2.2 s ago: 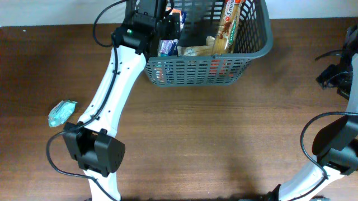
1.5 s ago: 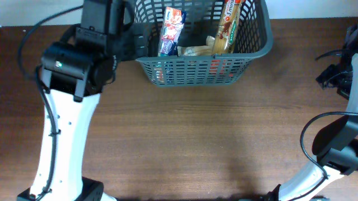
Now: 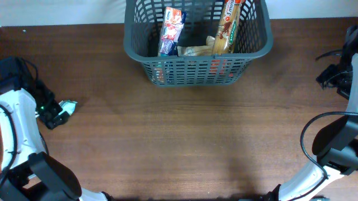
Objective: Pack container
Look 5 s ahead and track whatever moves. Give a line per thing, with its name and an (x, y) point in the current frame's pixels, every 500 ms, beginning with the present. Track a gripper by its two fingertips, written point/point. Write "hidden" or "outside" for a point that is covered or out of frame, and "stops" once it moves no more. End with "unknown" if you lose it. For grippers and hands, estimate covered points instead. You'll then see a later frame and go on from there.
teal packet: (62, 113) (62, 113) (62, 113) (62, 113) (62, 113) (62, 113) (62, 113) (62, 113) (59, 79) (58, 52) hidden
robot's left gripper: (65, 121)/(47, 100) (59, 121)/(39, 102) (65, 118)/(47, 100) (68, 125)/(52, 107) (70, 126)/(55, 109) (76, 115)/(62, 97) (77, 119)/(63, 101) (71, 122)/(58, 107) (67, 112)/(66, 111) (50, 22)/(49, 21) outside

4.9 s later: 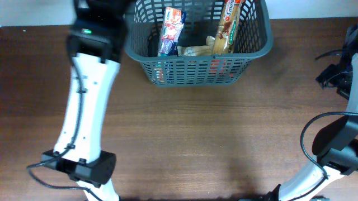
robot's left gripper: outside outside (179, 10)/(180, 9) (171, 19)/(176, 17) (161, 20)/(182, 15) (116, 10)/(148, 1) (77, 43)/(115, 37) (39, 78)/(83, 65) (61, 145)/(98, 130) (69, 168)/(105, 153) (67, 146)/(104, 135)

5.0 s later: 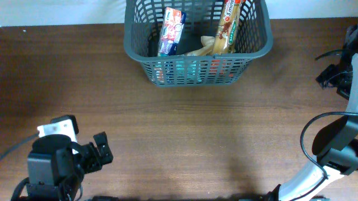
robot's left gripper: (67, 146)/(104, 135) (85, 123)/(120, 124) (94, 120)/(127, 123) (93, 119)/(126, 123) (101, 121)/(132, 126) (101, 123)/(131, 127) stops
robot's right gripper: (327, 90)/(354, 108) (327, 90)/(354, 108) (327, 90)/(354, 108) (327, 90)/(354, 108) (327, 90)/(354, 108) (327, 90)/(354, 108) (327, 90)/(354, 108) (327, 90)/(354, 108) (327, 90)/(354, 108) (327, 89)/(354, 107) (337, 42)/outside

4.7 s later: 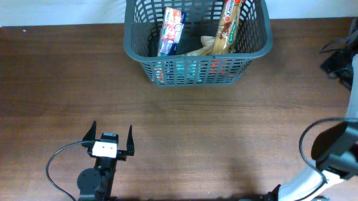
robot's right gripper: (332, 73)/(357, 92) (340, 34)/outside (344, 51)/outside (310, 91)/(333, 109) (291, 108)/(312, 122) (281, 115)/(302, 128) (281, 115)/(302, 128) (270, 117)/(298, 124) (265, 119)/(296, 122) (254, 122)/(285, 119) (256, 122)/(287, 119)

